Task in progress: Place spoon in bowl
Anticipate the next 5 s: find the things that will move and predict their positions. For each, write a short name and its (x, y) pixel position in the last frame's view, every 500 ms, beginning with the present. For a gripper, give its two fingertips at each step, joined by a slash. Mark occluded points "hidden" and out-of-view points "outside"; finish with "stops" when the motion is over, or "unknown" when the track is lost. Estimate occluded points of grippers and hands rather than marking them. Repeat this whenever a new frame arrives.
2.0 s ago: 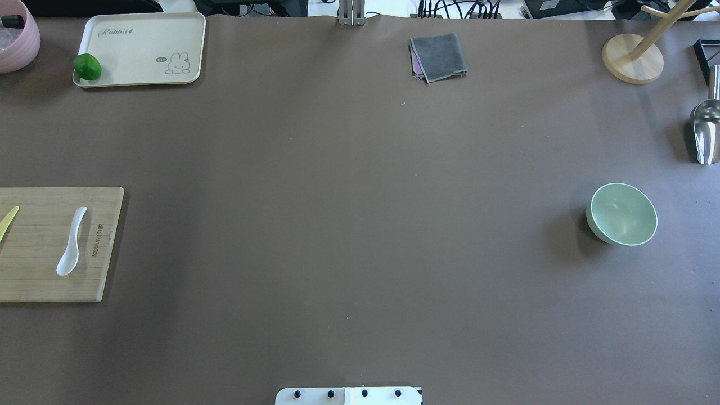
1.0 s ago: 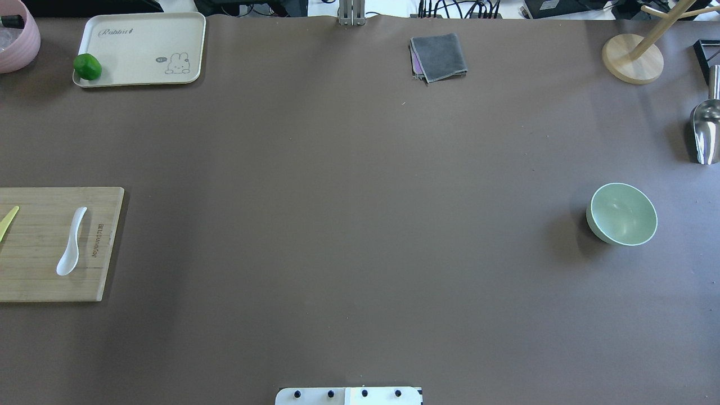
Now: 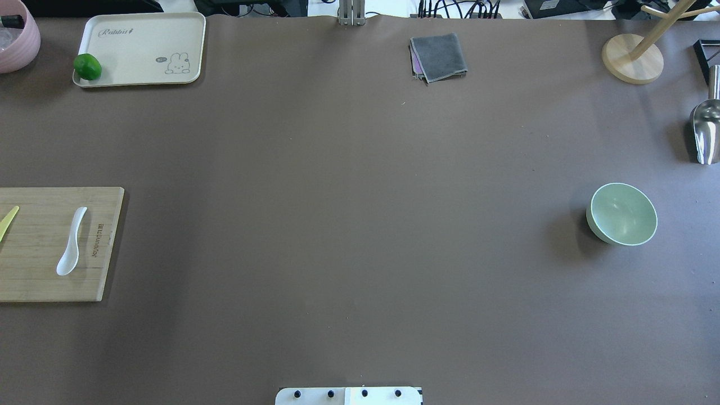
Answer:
light green bowl: (622, 214) (622, 214) (622, 214) (622, 214) (622, 214) (622, 214) (619, 212) (587, 200) (524, 210) (448, 228) (392, 245)
robot's left gripper: outside outside outside outside outside outside outside outside/(3, 194) (25, 215)/(63, 212) (63, 225)/(95, 223) (69, 230)/(98, 229)
robot's right gripper: outside outside outside (697, 185)/outside (657, 195)/(695, 193) (638, 208)/(673, 204) (633, 212)/(649, 211) (616, 205)/(618, 206) (539, 211)/(541, 212) (461, 239)/(463, 239) (416, 259)/(418, 259)

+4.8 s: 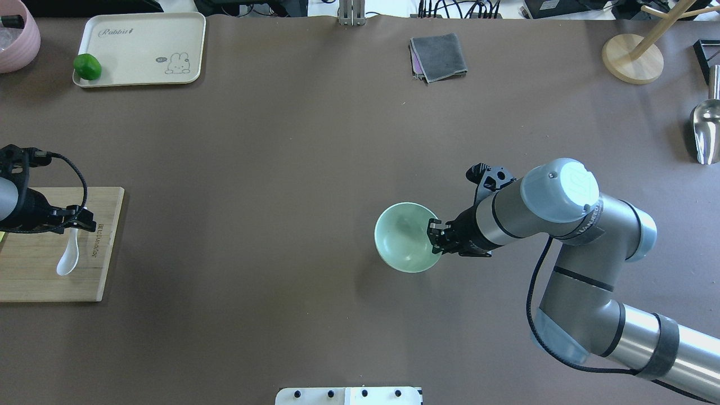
light green bowl: (407, 237) (374, 254) (362, 261) (355, 263) stops
white ceramic spoon: (72, 243) (72, 243) (75, 243) (89, 236) (131, 219) (184, 210) (259, 214) (332, 230) (357, 240) (356, 246) (356, 250)
robot's left gripper: (68, 229)/(98, 227) (70, 231)/(96, 230) (80, 231)/(90, 231) (93, 225)/(100, 224) (136, 206)/(143, 205) (212, 194)/(219, 192) (287, 204)/(294, 202) (341, 217)/(349, 215) (352, 224)/(359, 222) (340, 224)/(368, 216) (313, 222)/(358, 213)
robot's right gripper: (434, 250)/(436, 251) (402, 267)/(404, 268) (392, 274)/(393, 275) (385, 275)/(387, 276) (374, 261)/(395, 269) (409, 222)/(451, 241) (489, 202)/(532, 213) (541, 193)/(584, 200) (562, 193)/(605, 198) (569, 194)/(612, 199) (582, 186)/(625, 193)

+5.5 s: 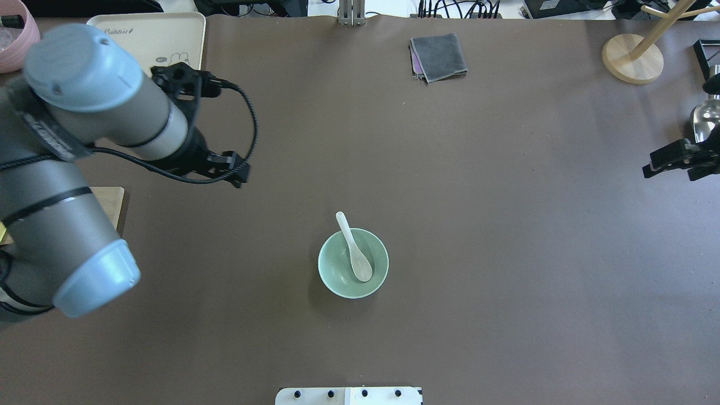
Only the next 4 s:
robot's left gripper: (194, 178)/(243, 185) (25, 144)/(69, 163) outside outside outside outside outside outside outside
robot's right gripper: (644, 175)/(687, 177) outside outside outside outside outside outside stops

